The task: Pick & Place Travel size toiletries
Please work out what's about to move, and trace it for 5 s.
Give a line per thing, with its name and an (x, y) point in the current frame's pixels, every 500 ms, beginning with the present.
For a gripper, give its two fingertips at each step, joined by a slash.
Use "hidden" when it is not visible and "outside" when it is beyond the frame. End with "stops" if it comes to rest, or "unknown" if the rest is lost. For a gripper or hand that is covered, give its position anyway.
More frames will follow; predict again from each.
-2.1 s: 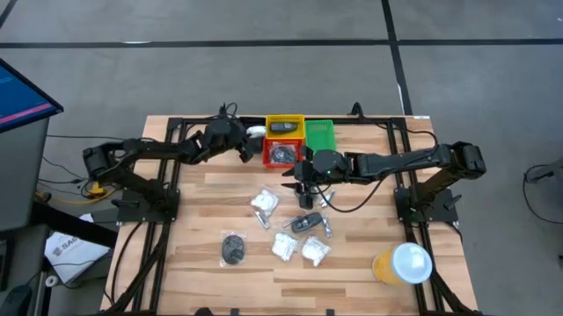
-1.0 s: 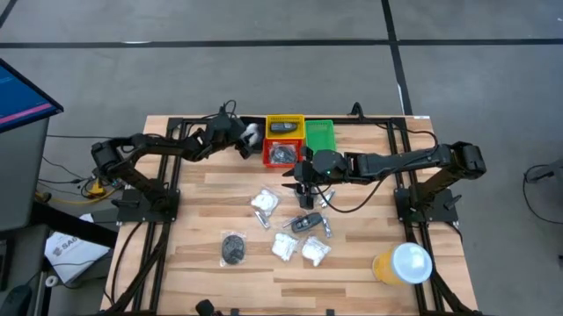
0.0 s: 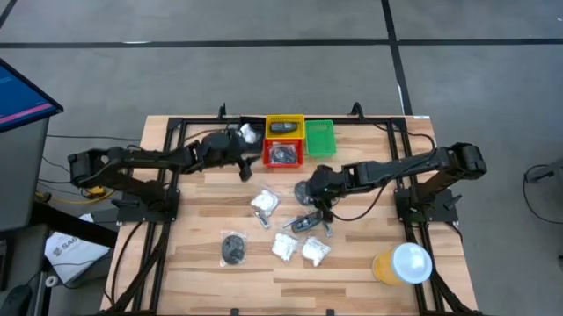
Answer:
robot's left gripper: (259, 147)/(262, 156) (266, 172)/(268, 182) (268, 182)/(269, 193) stops
robot's right gripper: (309, 202)/(309, 195) (330, 202)/(330, 195) (332, 203)/(331, 196) (331, 198)/(330, 192) (327, 194)/(326, 188) (328, 193)/(326, 187) (329, 197)/(325, 186) (329, 195)/(328, 193) (326, 192)/(326, 190) (327, 176)/(327, 174) (323, 148)/(323, 146)

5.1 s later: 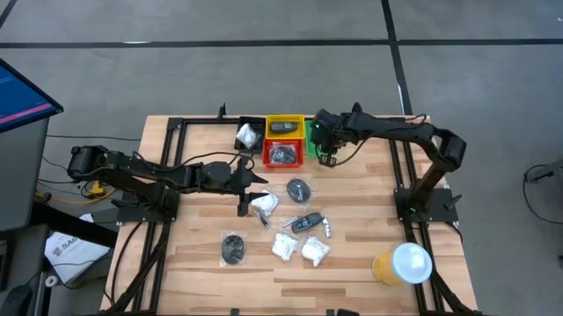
robot's right gripper: (324, 145)/(324, 143) (322, 138)/(323, 136) (319, 138)/(321, 133) (313, 158)/(315, 151) (315, 187)/(317, 180) (316, 214)/(319, 207) (320, 227)/(325, 221) (324, 229)/(330, 222) (324, 231)/(331, 224) (324, 233)/(329, 228) (331, 229)/(333, 227)

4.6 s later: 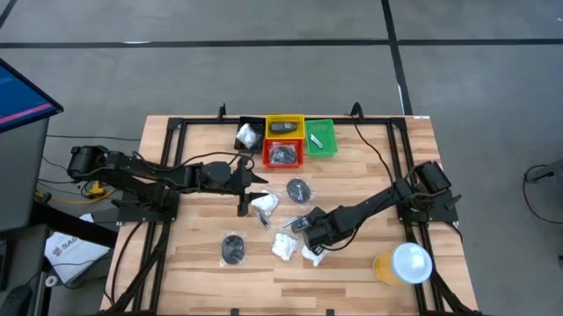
robot's left gripper: (268, 183)/(269, 193) (268, 183)/(269, 194) (268, 183)/(269, 194) (268, 183)/(269, 194) (268, 183)/(269, 194) (268, 183)/(269, 193) (268, 183)/(269, 193) (268, 183)/(269, 193) (268, 183)/(269, 194) (268, 196)/(267, 206) (261, 210)/(258, 220)
robot's right gripper: (325, 232)/(327, 229) (333, 227)/(335, 225) (338, 203)/(339, 201) (333, 176)/(334, 175) (327, 153)/(329, 151) (324, 140)/(325, 139) (322, 135)/(324, 133) (319, 133)/(322, 132) (318, 134)/(322, 131) (310, 136)/(316, 130) (303, 142)/(309, 136)

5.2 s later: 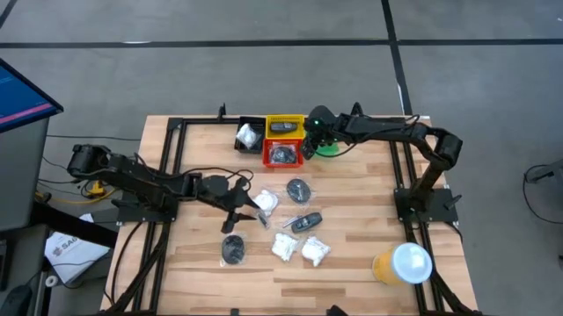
silver nail clipper: (262, 219) (262, 219) (262, 219) (263, 218) (265, 216) (265, 216) (265, 216) (267, 216) (269, 215) (270, 213) (270, 207)
robot's left gripper: (259, 209)/(257, 219) (260, 211)/(257, 221) (261, 215)/(259, 225) (261, 215)/(259, 224) (263, 211)/(260, 220) (264, 209)/(261, 218) (263, 206)/(261, 216) (262, 210)/(260, 219) (261, 213)/(261, 214) (261, 216)/(261, 217) (265, 208)/(265, 209)
robot's right gripper: (301, 142)/(306, 136) (297, 146)/(302, 140) (292, 156)/(296, 150) (284, 161)/(288, 154) (279, 164)/(282, 157) stops

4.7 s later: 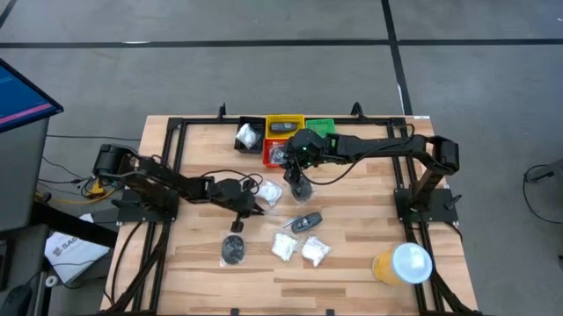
silver nail clipper: (269, 212) (270, 202) (270, 193) (269, 184) (269, 183) (269, 183) (269, 183) (270, 184) (270, 184) (272, 181) (283, 164)
robot's left gripper: (264, 213)/(264, 214) (266, 204)/(266, 205) (265, 190)/(265, 191) (264, 185)/(264, 186) (264, 184)/(264, 186) (264, 184)/(264, 186) (264, 185)/(264, 186) (264, 185)/(264, 186) (264, 183)/(264, 186) stops
robot's right gripper: (279, 166)/(282, 159) (279, 165)/(282, 158) (279, 165)/(282, 158) (272, 175)/(274, 167) (273, 184)/(273, 175) (272, 189)/(272, 180) (270, 190)/(270, 181) (268, 187)/(268, 184) (269, 187)/(269, 184) (271, 182)/(271, 179) (281, 162)/(282, 159)

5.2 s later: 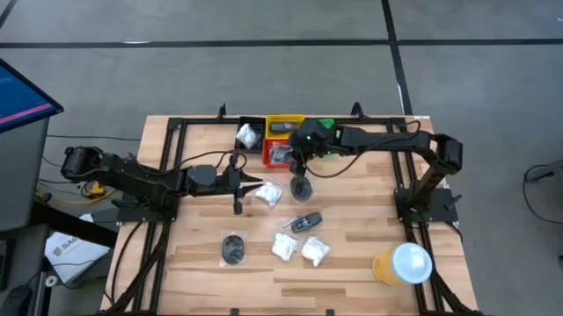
silver nail clipper: (289, 155) hidden hidden hidden hidden hidden hidden (318, 134) hidden hidden (318, 135)
robot's right gripper: (286, 153)/(287, 151) (299, 138)/(300, 136) (312, 126)/(314, 125) (321, 121)/(323, 120) (322, 123)/(324, 121) (323, 124)/(325, 123) (321, 126)/(325, 123) (316, 130)/(325, 124) (310, 149)/(317, 141) (309, 172)/(314, 163) (309, 194)/(311, 184)

